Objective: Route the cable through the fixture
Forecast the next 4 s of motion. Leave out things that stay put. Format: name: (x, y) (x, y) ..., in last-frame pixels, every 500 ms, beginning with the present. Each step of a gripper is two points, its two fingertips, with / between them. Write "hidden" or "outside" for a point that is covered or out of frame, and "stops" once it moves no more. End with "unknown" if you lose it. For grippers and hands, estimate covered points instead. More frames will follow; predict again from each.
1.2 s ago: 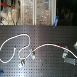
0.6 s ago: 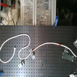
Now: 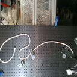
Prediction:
white cable with red band: (33, 48) (32, 47) (32, 46) (31, 45) (31, 45) (30, 44) (30, 44) stops
robot gripper: (75, 58)/(76, 59) (71, 56)/(73, 57) (68, 54)/(70, 55) (66, 52)/(68, 53) (64, 51)/(66, 52) (61, 49)/(63, 50) (60, 50)/(61, 51) (59, 51)/(60, 52) (58, 54)/(60, 54)

